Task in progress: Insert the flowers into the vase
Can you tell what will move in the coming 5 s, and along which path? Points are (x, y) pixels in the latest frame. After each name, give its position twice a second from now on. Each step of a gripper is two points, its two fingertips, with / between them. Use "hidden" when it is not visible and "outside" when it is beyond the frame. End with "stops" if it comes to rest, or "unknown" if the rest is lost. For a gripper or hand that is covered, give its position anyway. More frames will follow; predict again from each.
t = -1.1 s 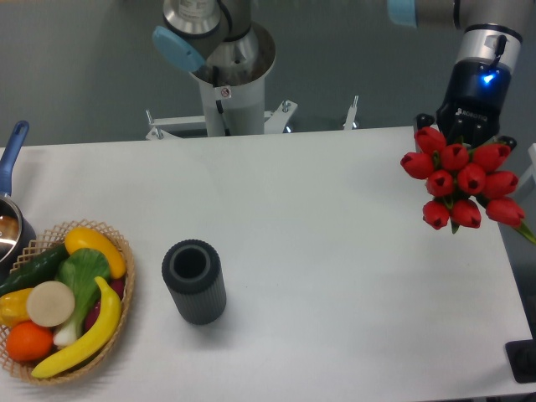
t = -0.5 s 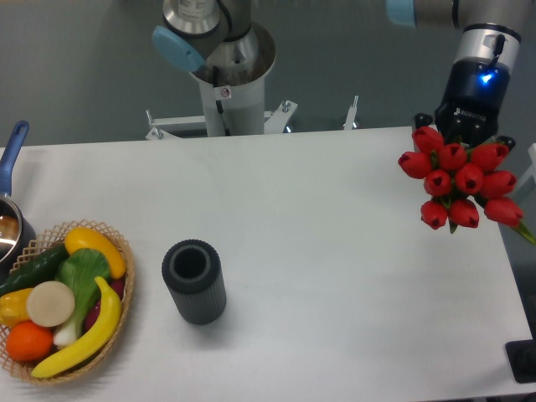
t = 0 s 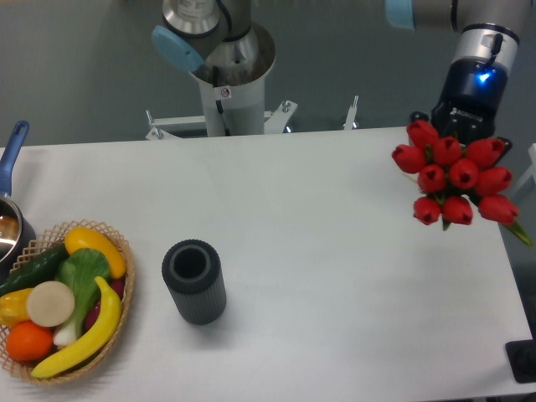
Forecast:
red tulip bouquet: (455, 173) (379, 166) (303, 158) (237, 154) (205, 159) (187, 166) (193, 190) (200, 214) (204, 229) (207, 241) (207, 246)
gripper: (452, 200)/(425, 192) (374, 222)/(350, 208) (289, 215)/(268, 196) (226, 197)/(209, 176) (187, 203)/(173, 181) (179, 207)/(166, 184) (185, 226)/(171, 204) (190, 244)/(178, 222) (197, 259)/(184, 238) (199, 267)/(186, 246) (200, 271)/(187, 250)

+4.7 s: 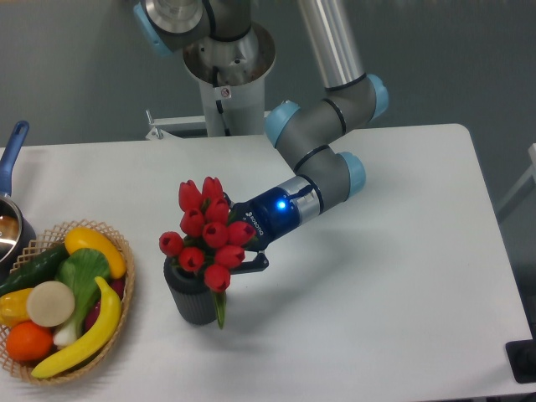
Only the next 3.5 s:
red tulip bouquet: (207, 245) (207, 247) (202, 248) (196, 250) stops
gripper: (200, 270)/(187, 249) (200, 272)/(186, 249) (207, 279)/(183, 240) (209, 276)/(180, 229) (230, 268)/(197, 226) (283, 247)/(243, 211) (401, 221)/(349, 199) (484, 162)/(427, 155)

